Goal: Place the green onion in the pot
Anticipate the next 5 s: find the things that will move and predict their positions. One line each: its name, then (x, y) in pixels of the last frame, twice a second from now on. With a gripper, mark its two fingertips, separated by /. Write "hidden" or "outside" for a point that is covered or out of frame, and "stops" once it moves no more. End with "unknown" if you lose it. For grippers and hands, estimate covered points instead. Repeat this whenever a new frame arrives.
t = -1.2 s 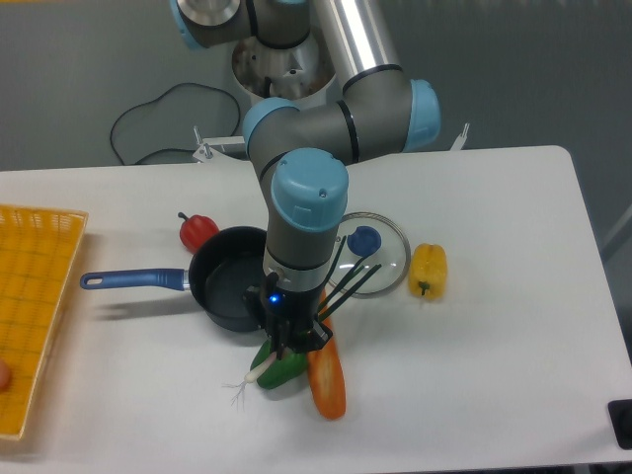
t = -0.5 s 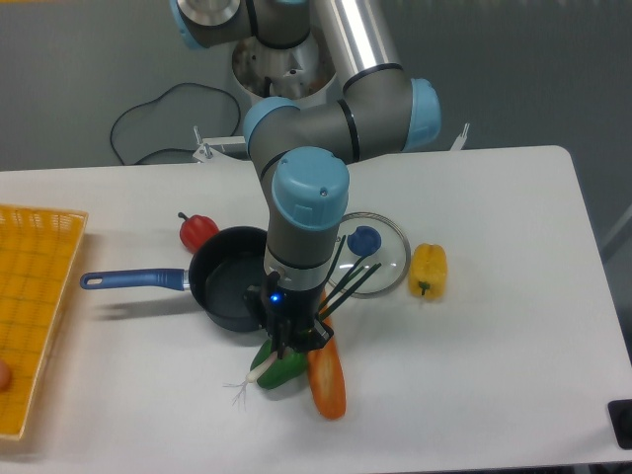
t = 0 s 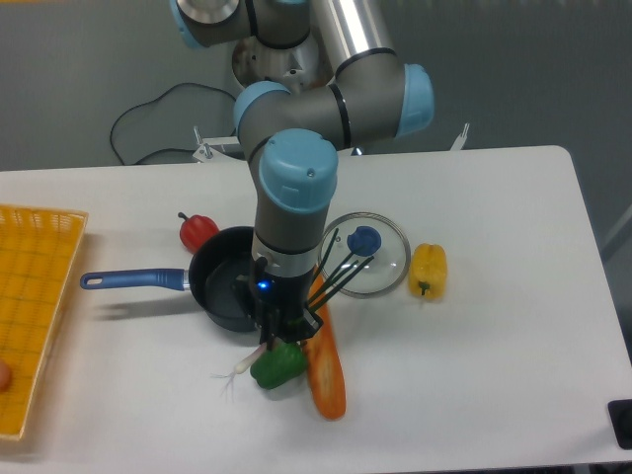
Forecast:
green onion: (302, 309) (268, 307) (237, 303) (215, 299) (212, 304) (209, 310) (206, 313) stops
gripper: (271, 343)/(271, 343) (236, 343)/(236, 343) (196, 339)/(196, 339) (184, 338)/(184, 338) (180, 339)/(180, 339) (176, 354)/(176, 354) (173, 353)/(173, 353) (169, 352)/(169, 352) (171, 345)/(171, 345) (167, 347)/(167, 347) (162, 346)/(162, 346)

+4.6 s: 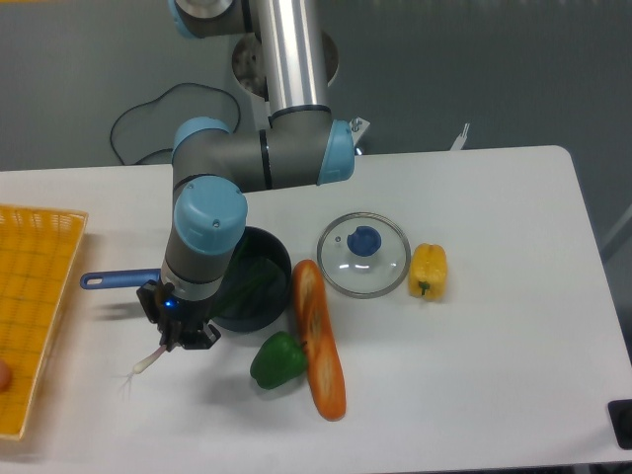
gripper: (167, 347)/(167, 347) (162, 346)/(162, 346) (166, 329)/(166, 329) (166, 330)/(164, 328) (172, 334)/(160, 323) (193, 345)/(151, 307) (224, 351)/(179, 315) (263, 337)/(227, 298) (341, 301)/(308, 258) (381, 286)/(349, 242) (379, 278)/(347, 235)

